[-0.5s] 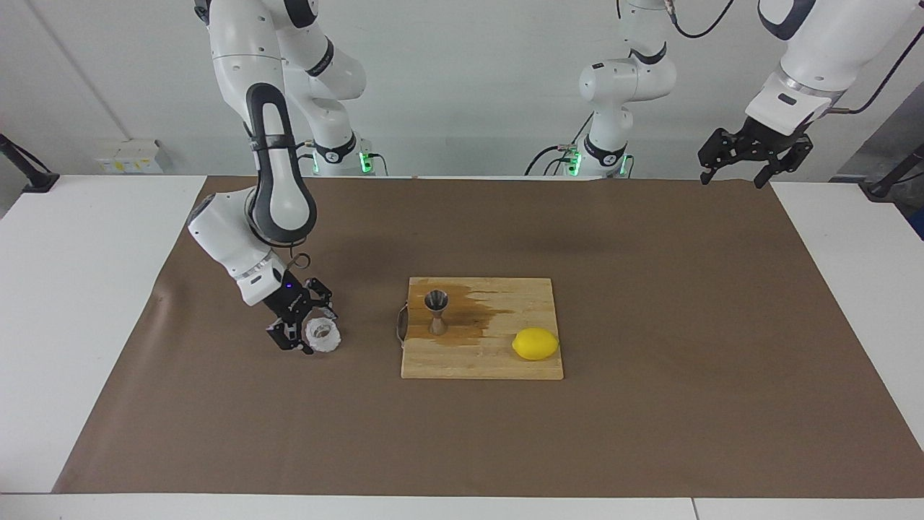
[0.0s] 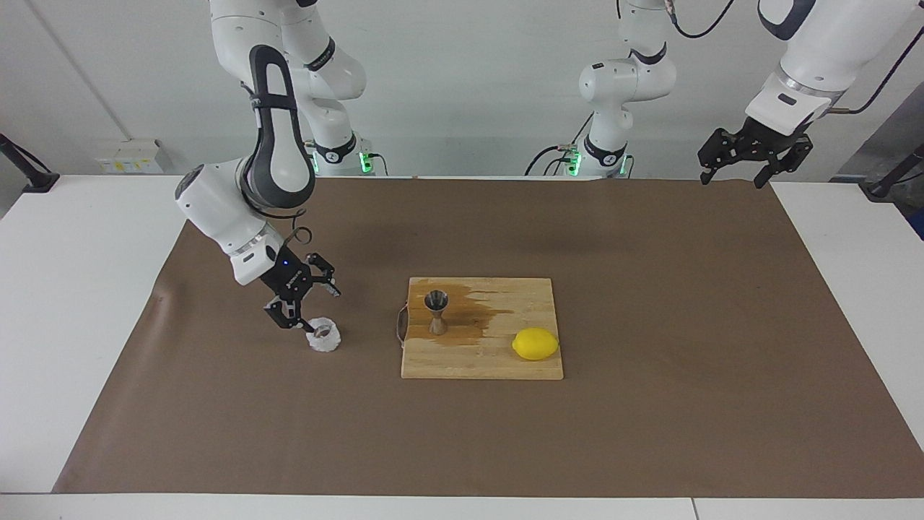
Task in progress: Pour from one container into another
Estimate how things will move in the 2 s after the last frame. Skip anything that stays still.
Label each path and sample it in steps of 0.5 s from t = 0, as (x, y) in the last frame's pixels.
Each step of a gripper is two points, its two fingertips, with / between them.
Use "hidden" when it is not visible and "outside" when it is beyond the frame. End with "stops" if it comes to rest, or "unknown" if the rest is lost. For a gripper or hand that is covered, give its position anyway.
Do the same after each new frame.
robot's right gripper: (312, 326)/(336, 292) (278, 285)/(312, 255) (251, 250)/(295, 231) (225, 222)/(274, 211) (214, 188)/(264, 187)

